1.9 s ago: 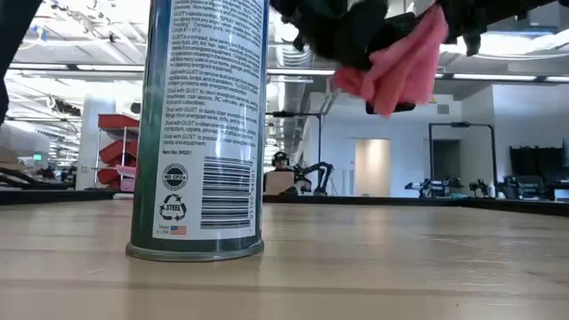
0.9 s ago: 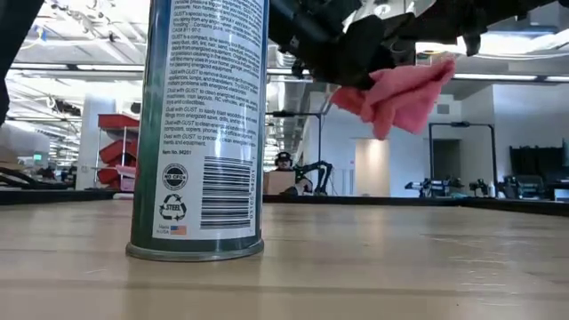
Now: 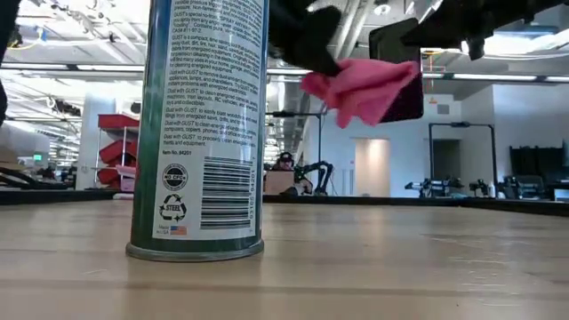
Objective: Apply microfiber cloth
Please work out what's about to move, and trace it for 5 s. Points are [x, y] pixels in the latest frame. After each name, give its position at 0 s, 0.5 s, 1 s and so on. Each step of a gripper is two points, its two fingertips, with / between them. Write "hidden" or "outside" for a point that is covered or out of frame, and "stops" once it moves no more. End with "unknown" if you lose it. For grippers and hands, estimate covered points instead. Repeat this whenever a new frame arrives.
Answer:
pink microfiber cloth: [363, 89] [269, 101] [218, 169] hidden hidden hidden hidden hidden hidden hidden [196, 197]
black smartphone: [397, 71] [398, 76] [401, 82] stops
air duster spray can: [201, 123] [201, 123] [201, 123] [201, 123] [201, 123] [201, 123] [201, 123] [202, 124] [208, 126] [217, 126] [222, 126]
left gripper: [341, 75]/[352, 71] [247, 82]/[256, 78] [188, 153]/[197, 149] [182, 181]/[203, 178] [177, 143]/[209, 134] [171, 112]/[217, 100] [168, 92]/[227, 81] [174, 60]/[238, 57] [187, 19]/[243, 28] [194, 2]/[240, 16] outside
right gripper: [400, 40]/[403, 36] [403, 45]/[405, 42] [405, 52]/[407, 48] stops

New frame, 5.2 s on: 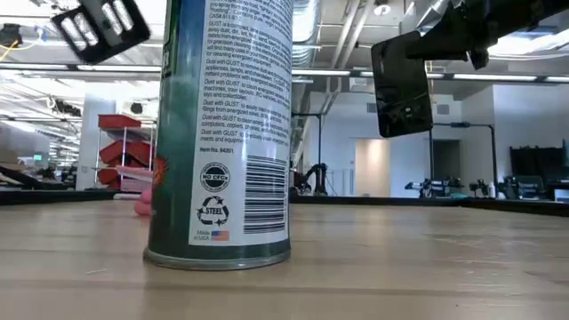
black smartphone: [402, 84] [402, 84] [402, 84] [402, 84] [401, 84] [394, 80] [367, 83] [352, 77] [341, 63] [336, 35] [331, 25]
air duster spray can: [224, 126] [226, 126] [277, 121] [310, 118] stops
left gripper: outside [197, 22]/[229, 43] [245, 31]/[262, 44] [291, 12]/[297, 26] [286, 4]/[293, 16] outside [229, 3]/[222, 7] [235, 24]/[231, 30] [246, 39]/[246, 51] [273, 14]/[278, 45] [294, 18]/[308, 49]
right gripper: [405, 54]/[408, 51] [405, 54]/[408, 51] [405, 54]/[408, 51] [405, 54]/[408, 51] [404, 53]/[407, 50] [397, 48]/[400, 45] [370, 49]/[373, 46] [351, 47]/[353, 44] [337, 38]/[339, 34] [333, 12]/[335, 9] outside

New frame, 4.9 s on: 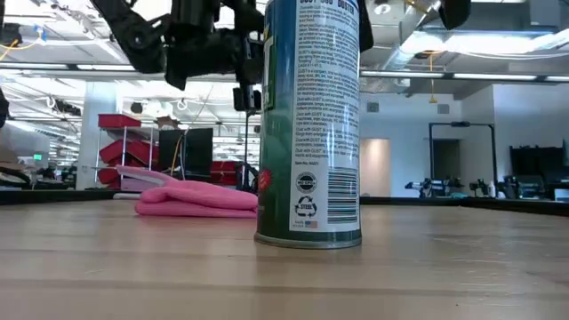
black smartphone: [331, 25] hidden hidden hidden hidden hidden hidden hidden hidden [267, 71] [264, 78]
left gripper: [293, 18]/[307, 49] [299, 20]/[311, 49] [304, 22]/[316, 49] [304, 30]/[312, 44] [305, 33]/[311, 43] [306, 36]/[311, 44] [304, 44]/[309, 53] [292, 68]/[297, 75] [279, 66]/[283, 71] [269, 66]/[271, 69] [264, 75]/[267, 78]
right gripper: outside outside outside [318, 4]/[322, 1] [317, 9]/[322, 3] [313, 20]/[325, 4] [316, 16]/[331, 2] outside outside outside outside

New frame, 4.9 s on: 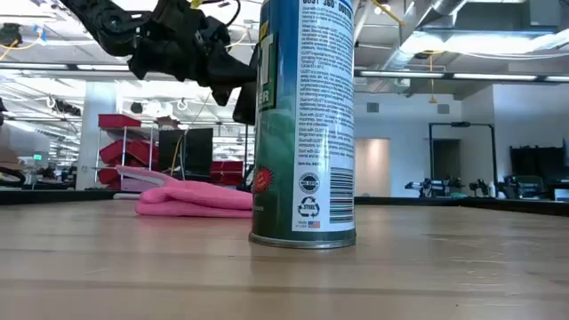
left gripper: [264, 76]/[267, 78] [265, 75]/[267, 77] [267, 68]/[270, 71] [268, 67]/[270, 69] [268, 67]/[271, 69] [269, 66]/[272, 69] [270, 66]/[274, 69] [272, 71]/[276, 72] [271, 76]/[274, 74] [257, 74]/[259, 72] [247, 70]/[249, 68]

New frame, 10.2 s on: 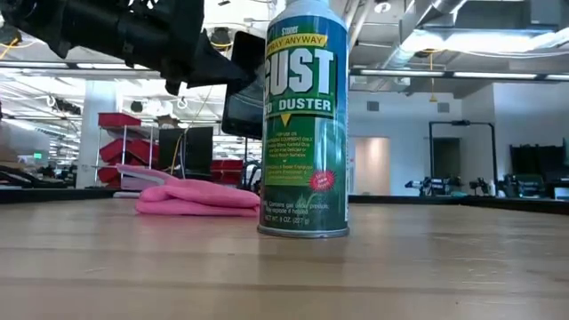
black smartphone: [252, 87] [250, 85] [248, 84] [246, 82] [246, 82] [246, 82] [246, 82] [246, 82] [246, 82] [239, 78] [230, 70]
left gripper: [250, 77]/[252, 75] [248, 76]/[250, 74] [246, 75]/[248, 72] [244, 74]/[246, 71] [244, 74]/[246, 71] [244, 74]/[246, 71] [244, 74]/[246, 71] [244, 74]/[246, 71] [244, 74]/[246, 71] [238, 70]/[240, 67] [230, 62]/[232, 60]

